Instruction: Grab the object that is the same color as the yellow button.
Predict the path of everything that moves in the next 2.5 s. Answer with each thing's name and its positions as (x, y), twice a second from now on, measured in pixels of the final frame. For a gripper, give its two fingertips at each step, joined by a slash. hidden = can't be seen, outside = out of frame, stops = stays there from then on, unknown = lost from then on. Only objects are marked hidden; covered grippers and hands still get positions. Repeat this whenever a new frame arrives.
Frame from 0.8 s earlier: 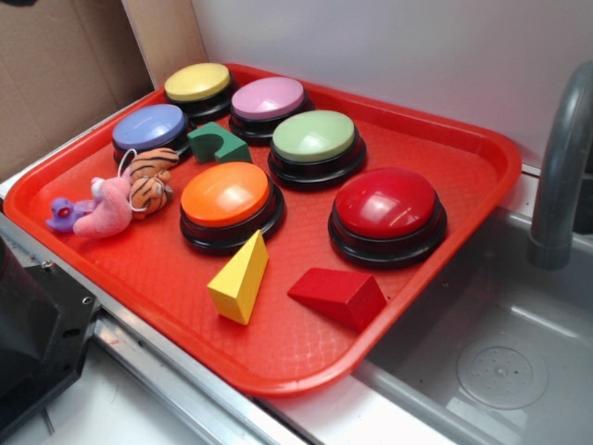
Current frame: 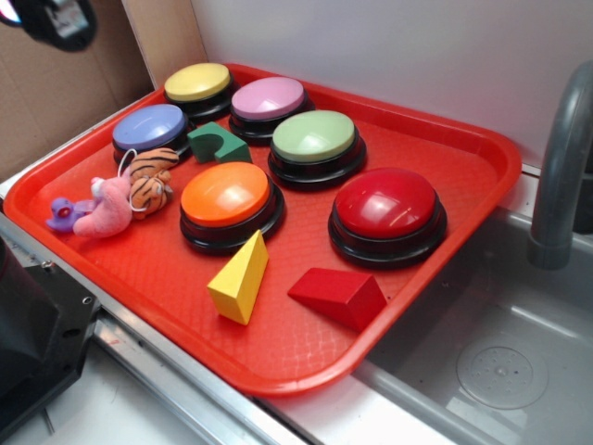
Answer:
robot's right gripper: (40, 32)/(84, 47) (138, 150)/(198, 160) (199, 234)/(271, 253) (223, 279)/(295, 302) (233, 295)/(296, 315) (225, 276)/(269, 290)

